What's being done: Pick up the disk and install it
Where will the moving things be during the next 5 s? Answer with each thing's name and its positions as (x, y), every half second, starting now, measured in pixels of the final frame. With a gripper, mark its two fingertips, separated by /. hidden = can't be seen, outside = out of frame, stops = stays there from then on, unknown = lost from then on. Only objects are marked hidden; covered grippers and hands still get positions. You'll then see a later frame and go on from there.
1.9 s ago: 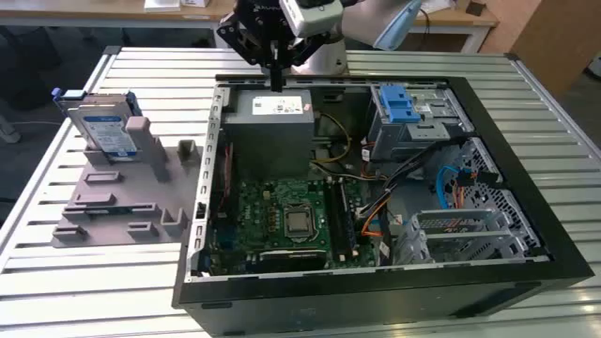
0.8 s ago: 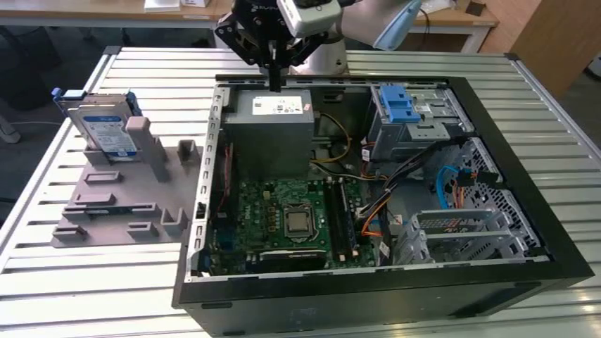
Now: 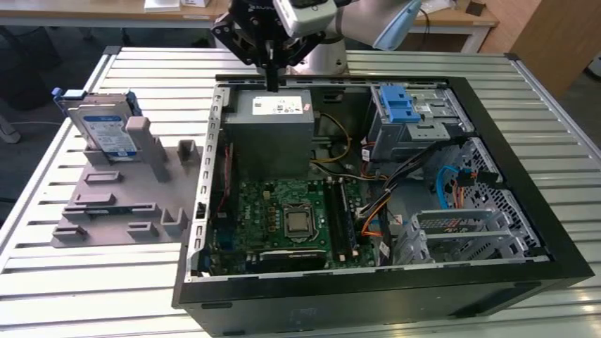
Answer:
gripper: (275, 90)/(275, 90) (274, 90)/(273, 90) (272, 90)/(272, 90) (271, 90)/(271, 90) (270, 90)/(269, 90) (268, 90)/(268, 90) (267, 90)/(266, 90) (265, 90)/(264, 90) (263, 90)/(263, 90) stops

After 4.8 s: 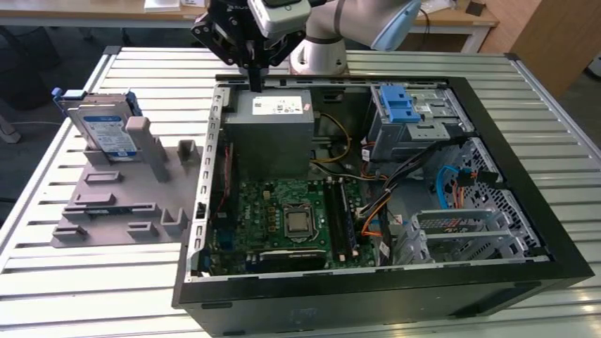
gripper: (260, 90)/(259, 90) (257, 90)/(256, 90) (253, 90)/(253, 90) (249, 89)/(249, 89) (245, 89)/(245, 89) (241, 88)/(240, 88) (237, 87)/(236, 87) (230, 85)/(230, 85) (225, 83)/(224, 83) (221, 82)/(220, 82) (216, 81)/(215, 81)

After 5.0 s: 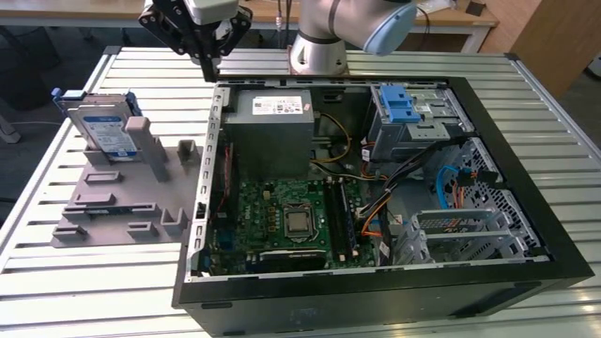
gripper: (216, 81)/(215, 81) (210, 80)/(210, 80) (204, 80)/(204, 80) (198, 80)/(198, 80) (190, 79)/(190, 79) (176, 77)/(175, 77) (166, 76)/(165, 76) (158, 76)/(158, 76) (148, 75)/(147, 75) (138, 75)/(137, 75) (130, 74)/(129, 74)

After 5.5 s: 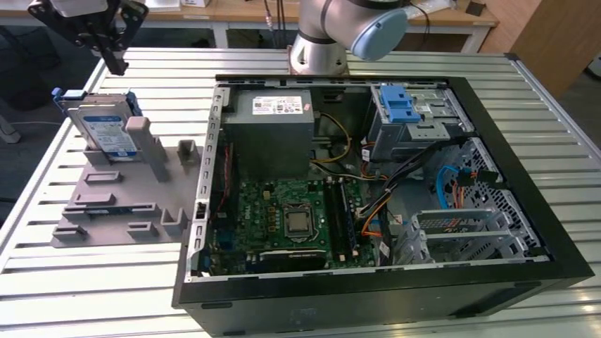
gripper: (122, 74)/(122, 74) (115, 73)/(114, 73) (108, 73)/(107, 73) (100, 73)/(100, 73) (92, 73)/(91, 73) (84, 73)/(83, 73) (76, 73)/(75, 73) (69, 73)/(69, 73) (62, 73)/(62, 73) (53, 73)/(53, 73) (51, 73)/(51, 73)

